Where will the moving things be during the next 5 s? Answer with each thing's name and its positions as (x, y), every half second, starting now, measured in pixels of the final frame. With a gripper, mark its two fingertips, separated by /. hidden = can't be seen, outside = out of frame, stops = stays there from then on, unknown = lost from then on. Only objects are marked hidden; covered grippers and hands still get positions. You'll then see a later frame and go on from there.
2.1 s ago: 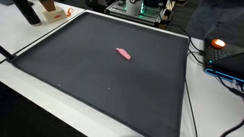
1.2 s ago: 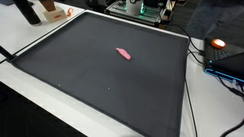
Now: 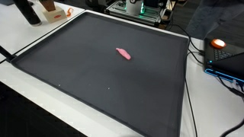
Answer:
white dough scraper: hidden hidden hidden hidden hidden (132, 29) (138, 41) (143, 52) (140, 54) (134, 53) (126, 51)
gripper: outside outside outside outside (127, 1)/(127, 1) (127, 24)/(128, 24) (137, 40)/(138, 40) (141, 52)/(142, 52) (138, 55)/(138, 55) (133, 55)/(134, 55) (124, 55)/(124, 55)

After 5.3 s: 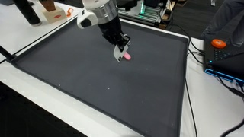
white dough scraper: (122, 50) (119, 42) (116, 37) (116, 35) (115, 32) (115, 31) (121, 31) (129, 36) (135, 43) (135, 45) (133, 43)
gripper: (121, 50)/(121, 51) (117, 43)/(118, 43) (115, 38)/(115, 38) (114, 36)/(114, 36) (114, 34)/(114, 34) (114, 33)/(115, 33) (118, 33)/(119, 33) (129, 36)/(129, 37) (134, 45)/(135, 46) (136, 50)/(137, 50) (134, 49)/(135, 49)

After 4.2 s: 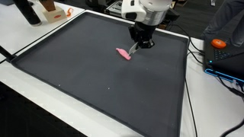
white dough scraper: (136, 46) (134, 44) (133, 42) (130, 34) (129, 25) (128, 27) (124, 35) (119, 43) (119, 46) stops
gripper: (135, 48)/(136, 48) (136, 50)/(136, 51) (133, 47)/(133, 47) (129, 33)/(130, 34) (128, 25)/(128, 25) (126, 26)/(126, 27) (117, 38)/(117, 38) (117, 44)/(117, 44) (120, 47)/(120, 48) stops

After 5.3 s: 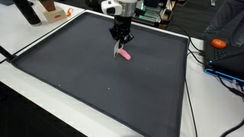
white dough scraper: (119, 46) (120, 45) (120, 46) (118, 49) (117, 49) (117, 48) (117, 46) (117, 43) (118, 36) (120, 31) (122, 28)
gripper: (119, 48)/(120, 48) (121, 46)/(121, 46) (120, 46)/(121, 47) (117, 50)/(118, 50) (116, 50)/(116, 51) (116, 49)/(117, 50) (116, 46)/(117, 46) (118, 44)/(118, 44) (118, 37)/(119, 38) (119, 30)/(120, 30) (119, 30)/(120, 30)

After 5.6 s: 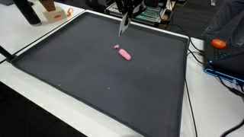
white dough scraper: (125, 24) (134, 32) (141, 43) (141, 50) (137, 50) (133, 51) (127, 47) (121, 43) (113, 42) (112, 38) (112, 33)
gripper: (124, 25)/(125, 25) (133, 33)/(134, 33) (139, 45)/(140, 45) (138, 53)/(139, 53) (138, 54)/(138, 55) (134, 53)/(134, 54) (127, 48)/(128, 48) (119, 45)/(119, 46) (111, 45)/(112, 45) (111, 40)/(111, 40) (111, 35)/(111, 36)

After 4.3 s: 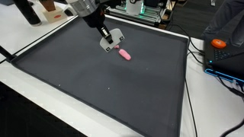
white dough scraper: (112, 40) (112, 35) (111, 31) (109, 28) (109, 28) (110, 28) (111, 29) (115, 27) (121, 24) (129, 15) (135, 5)
gripper: (110, 42)/(111, 43) (111, 38)/(112, 38) (110, 33)/(110, 33) (108, 30)/(108, 30) (108, 30)/(108, 30) (109, 30)/(109, 31) (110, 31)/(110, 31) (111, 30)/(112, 31) (117, 27)/(118, 27) (127, 17)/(128, 18) (135, 4)/(136, 4)

